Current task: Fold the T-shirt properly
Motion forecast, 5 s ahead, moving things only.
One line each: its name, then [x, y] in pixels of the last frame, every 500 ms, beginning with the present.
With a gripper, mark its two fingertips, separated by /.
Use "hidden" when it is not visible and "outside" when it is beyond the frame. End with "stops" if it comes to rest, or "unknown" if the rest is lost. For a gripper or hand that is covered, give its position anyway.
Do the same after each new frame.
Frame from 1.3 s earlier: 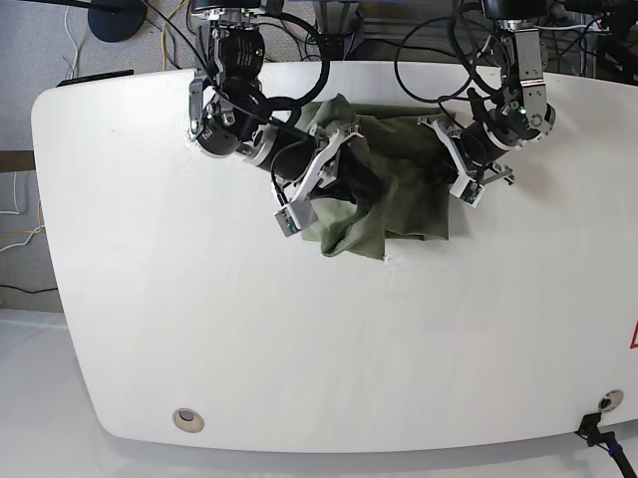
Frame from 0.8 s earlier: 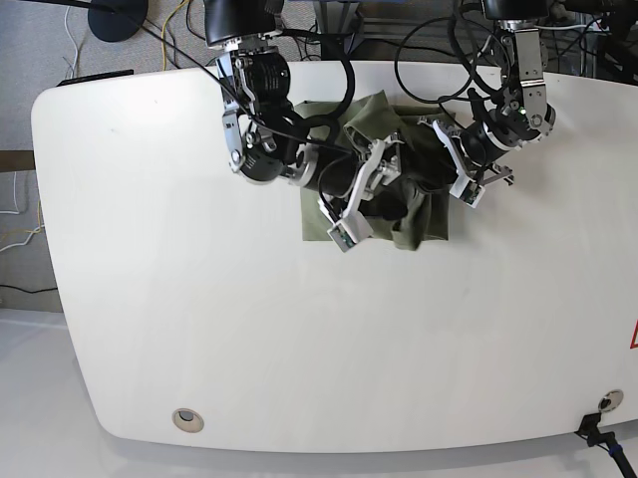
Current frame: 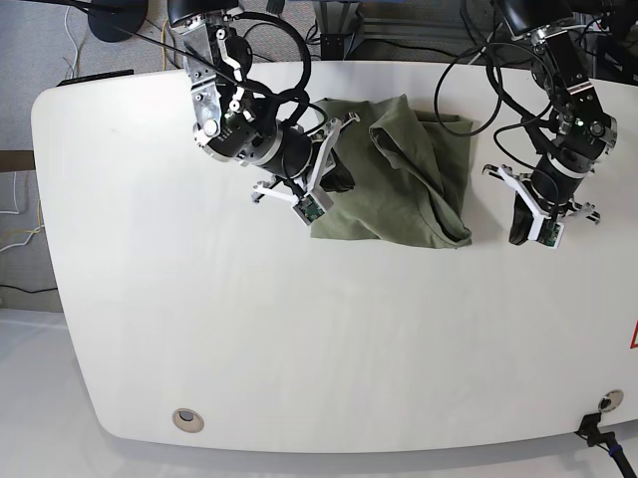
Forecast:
olive green T-shirt: [391, 172] [391, 172] [391, 172] [392, 171] [388, 184] [383, 198] [379, 200] stops
robot's left gripper: [519, 244]/[519, 244] [523, 228]/[522, 228] [550, 233]/[550, 233] [436, 170]/[435, 170] [435, 202]/[435, 202] [438, 274]/[437, 274] [429, 194]/[429, 193] [438, 235]/[438, 235] [488, 197]/[488, 197] [495, 78]/[495, 78] outside
robot's right gripper: [347, 190]/[347, 190] [389, 153]/[388, 153] [454, 172]/[454, 172] [392, 240]/[392, 241] [335, 199]/[334, 200] [324, 212]/[324, 212] [345, 236]/[345, 237] [319, 236]/[319, 237] [229, 209]/[229, 209] [216, 83]/[215, 83] outside

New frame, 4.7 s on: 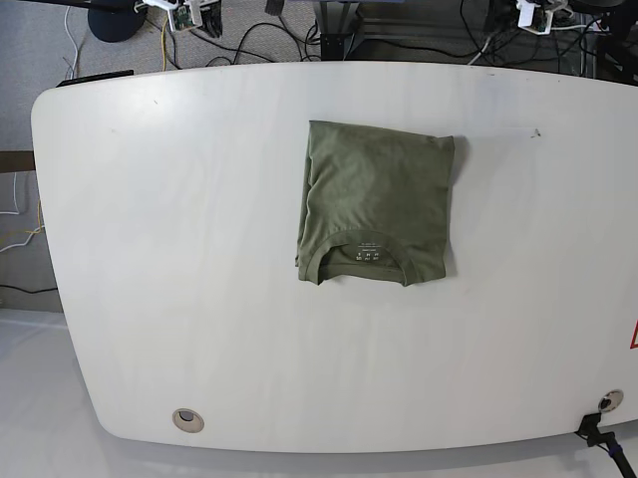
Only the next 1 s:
robot's left gripper: [492, 43]/[492, 43] outside outside
robot's right gripper: [215, 40]/[214, 40] outside outside

